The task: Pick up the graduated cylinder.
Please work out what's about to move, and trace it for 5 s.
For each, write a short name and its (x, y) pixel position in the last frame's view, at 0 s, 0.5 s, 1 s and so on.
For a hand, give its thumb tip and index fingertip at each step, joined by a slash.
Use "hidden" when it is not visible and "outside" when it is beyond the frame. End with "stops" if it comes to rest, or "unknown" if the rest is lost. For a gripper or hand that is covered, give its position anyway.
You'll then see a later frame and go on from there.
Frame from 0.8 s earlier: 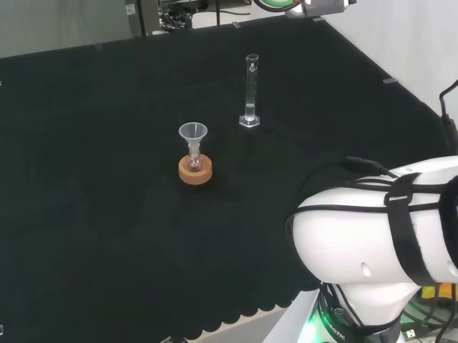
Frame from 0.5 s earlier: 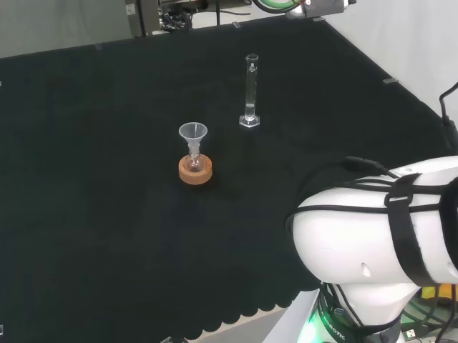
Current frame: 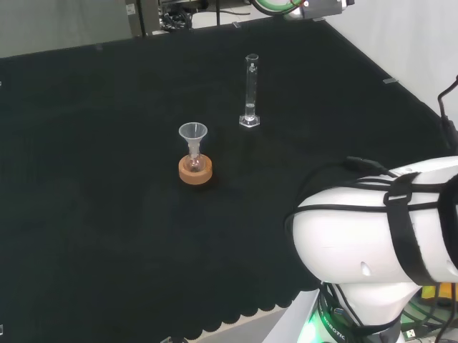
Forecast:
white and black robot hand: outside outside outside (261, 24)/(278, 10) (262, 13)/(279, 4) outside outside outside (270, 69)/(277, 44) (261, 83)/(263, 58) (256, 88)/(253, 65)

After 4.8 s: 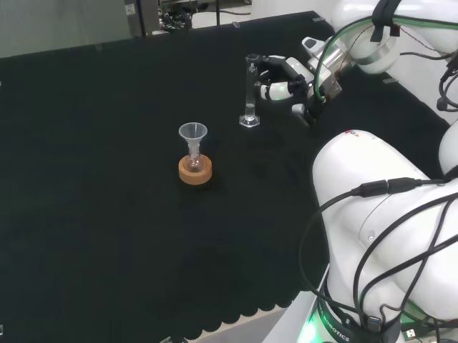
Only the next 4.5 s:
clear glass graduated cylinder: (250, 92) (250, 92) (250, 92) (250, 92) (250, 92) (250, 92) (250, 92) (251, 92) (254, 90) (258, 85)
white and black robot hand: (257, 87)/(255, 64) (254, 88)/(251, 66) (250, 90)/(247, 68) (247, 89)/(244, 69) (246, 88)/(244, 68) (246, 89)/(243, 70) (247, 90)/(243, 73) (247, 91)/(244, 77) (247, 89)/(247, 77) (248, 84)/(248, 73)

